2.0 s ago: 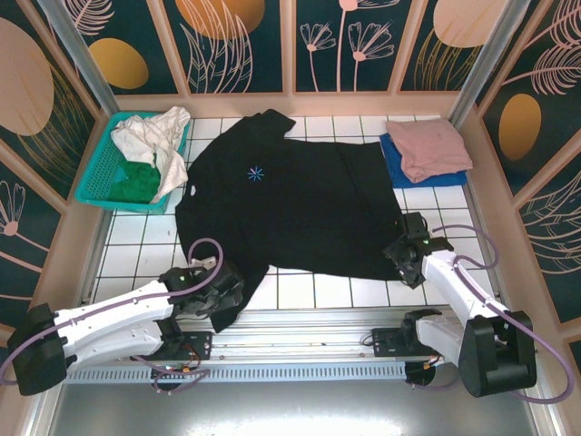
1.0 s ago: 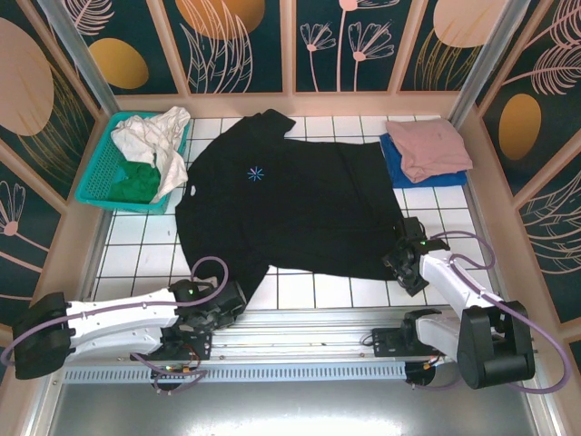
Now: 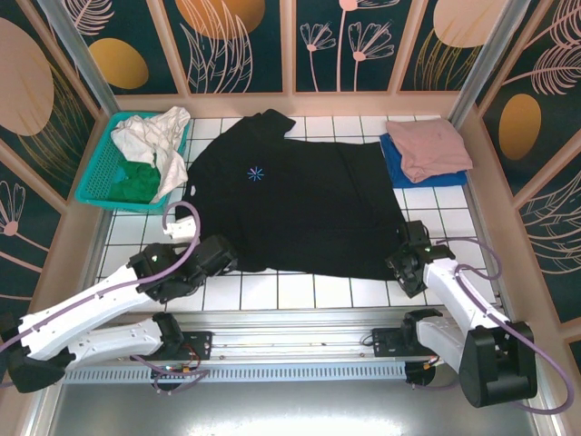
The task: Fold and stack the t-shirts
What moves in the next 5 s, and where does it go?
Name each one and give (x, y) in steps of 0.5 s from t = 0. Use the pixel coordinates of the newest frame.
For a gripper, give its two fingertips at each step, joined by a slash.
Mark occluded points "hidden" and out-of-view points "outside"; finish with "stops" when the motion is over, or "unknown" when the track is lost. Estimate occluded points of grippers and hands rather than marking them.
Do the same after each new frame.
black t-shirt with blue star: (287, 203) (291, 198) (287, 188) (287, 186) (287, 185) (287, 185) (287, 184) (288, 186) (292, 191) (289, 198) (285, 205)
robot's left gripper: (203, 253)/(203, 253) (201, 212)/(201, 212) (194, 188)/(194, 188) (201, 169)/(201, 169) (214, 154)/(215, 154) (201, 159)/(224, 159) (186, 225)/(209, 222) (196, 224)/(196, 224) (180, 238)/(200, 232) (202, 234)/(203, 234) (193, 251)/(194, 250)
robot's right gripper: (395, 266)/(409, 285) (399, 270)/(399, 270) (396, 226)/(396, 226) (390, 203)/(390, 203) (393, 204)/(393, 205) (394, 190)/(403, 197) (353, 212)/(371, 220) (364, 223)/(380, 231) (373, 240)/(389, 248) (376, 228)/(391, 237) (380, 245)/(392, 254)

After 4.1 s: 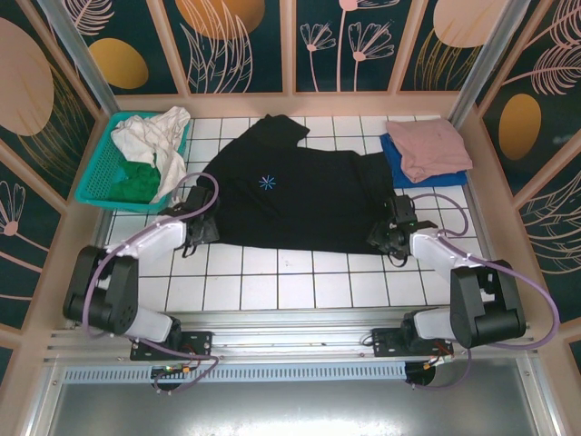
black t-shirt with blue star: (292, 193) (288, 199) (284, 206) (281, 210) (281, 210) (282, 210) (282, 210) (282, 212) stops
robot's left gripper: (183, 239)/(207, 232) (199, 236)/(199, 236) (187, 253)/(197, 248) (202, 214)/(220, 206) (216, 226)/(221, 224) (208, 234)/(225, 228) (214, 202)/(229, 197) (224, 207)/(235, 204) (237, 215)/(248, 215) (241, 221)/(251, 221) (246, 221)/(246, 221)
robot's right gripper: (374, 238)/(390, 247) (377, 228)/(392, 238) (381, 249)/(393, 258) (377, 218)/(388, 227) (356, 218)/(368, 226) (281, 209)/(294, 212) (249, 229)/(259, 227) (253, 238)/(261, 233) (256, 244)/(265, 237) (285, 231)/(296, 227) (315, 224)/(327, 222)

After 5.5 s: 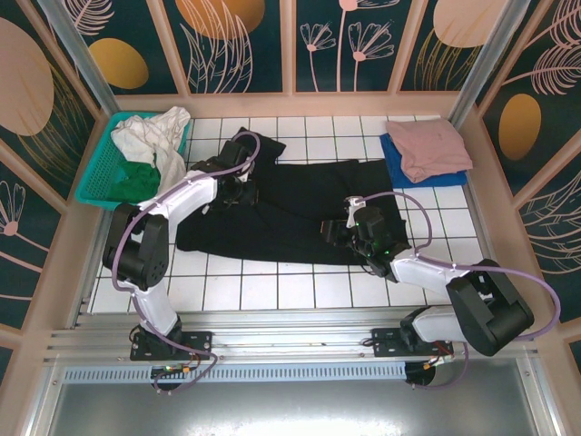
robot's left gripper: (245, 197)/(252, 198) (197, 221)/(220, 216) (196, 260)/(210, 254) (201, 268)/(216, 261) (234, 216)/(251, 213) (239, 216)/(252, 214) (240, 223)/(248, 223) (243, 222)/(243, 222) (252, 194)/(253, 195) (238, 189)/(268, 191) (196, 262)/(226, 252)
robot's right gripper: (325, 224)/(337, 223) (323, 235)/(335, 235) (330, 244)/(342, 245) (338, 242)/(351, 243) (341, 232)/(354, 234) (338, 231)/(351, 233) (336, 233)/(348, 234) (338, 231)/(351, 232) (338, 231)/(350, 232) (340, 229)/(353, 231) (362, 236)/(374, 242)

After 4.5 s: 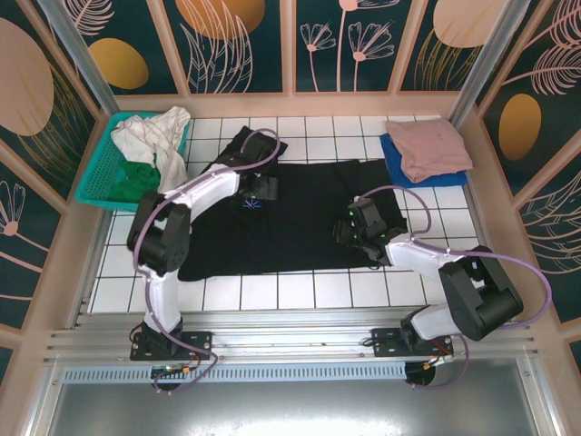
black t-shirt with blue star: (284, 213) (287, 216) (289, 220) (291, 222) (291, 222) (292, 221) (292, 221) (289, 223) (284, 230) stops
robot's left gripper: (239, 189)/(268, 191) (196, 261)/(226, 251) (189, 275)/(215, 258) (247, 209)/(268, 203) (269, 222)/(275, 221) (281, 216)/(282, 216) (252, 227)/(281, 228) (203, 267)/(233, 255) (193, 265)/(224, 251) (221, 147)/(249, 142) (222, 151)/(246, 149)
robot's right gripper: (340, 229)/(353, 231) (362, 236)/(374, 241) (367, 243)/(378, 250) (349, 212)/(361, 218) (361, 218)/(373, 224) (362, 218)/(374, 224) (360, 220)/(372, 227) (364, 242)/(379, 251) (372, 235)/(388, 247) (372, 178)/(389, 186) (376, 176)/(389, 181)

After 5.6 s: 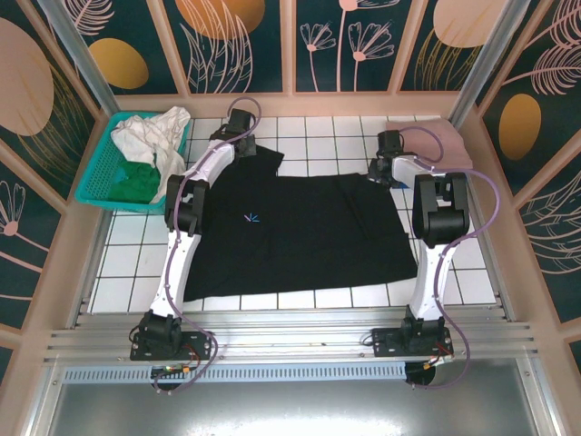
black t-shirt with blue star: (284, 230) (284, 232) (288, 241) (290, 251) (290, 252) (290, 252) (290, 252) (290, 252) (290, 252) (289, 249) (288, 246)
robot's left gripper: (241, 148)/(241, 148) (226, 134)/(227, 134) (206, 200)/(207, 200) (212, 240)/(212, 240) (206, 255)/(206, 255) (206, 257)/(206, 256) (210, 235)/(210, 235) (213, 221)/(213, 221) (213, 223)/(213, 223) (214, 221)/(214, 221) (215, 169)/(215, 169)
robot's right gripper: (379, 177)/(381, 178) (382, 181)/(382, 181) (392, 206)/(392, 206) (394, 217)/(394, 217) (406, 222)/(406, 223) (408, 217)/(417, 226) (401, 224)/(406, 229) (402, 230)/(410, 237) (402, 234)/(413, 243) (411, 227)/(411, 227) (412, 192)/(412, 192)

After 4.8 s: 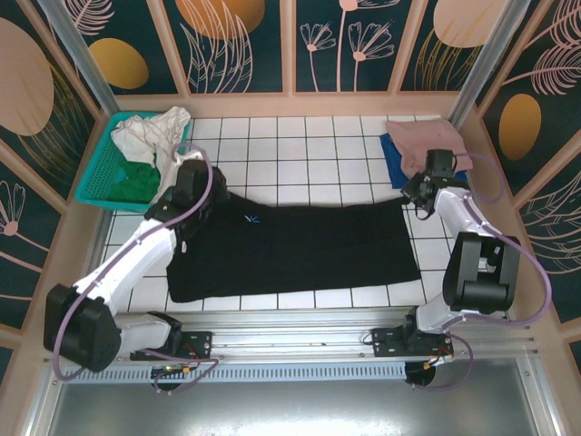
black t-shirt with blue star: (288, 245) (289, 247) (290, 249) (291, 251) (291, 251) (293, 250) (294, 249) (296, 248) (298, 248) stops
robot's left gripper: (216, 179)/(217, 179) (208, 214)/(209, 214) (208, 236)/(208, 236) (205, 247)/(206, 247) (194, 245)/(207, 237) (213, 229)/(229, 224) (238, 230)/(246, 228) (242, 222)/(242, 222) (267, 256)/(267, 256) (269, 264)/(291, 259) (237, 254)/(265, 247)
robot's right gripper: (415, 195)/(415, 195) (409, 221)/(409, 222) (412, 219)/(412, 219) (409, 232)/(409, 232) (407, 223)/(414, 228) (372, 237)/(378, 240) (377, 229)/(383, 233) (378, 228)/(383, 232) (381, 227)/(387, 231) (375, 213)/(381, 216) (357, 224)/(364, 227)

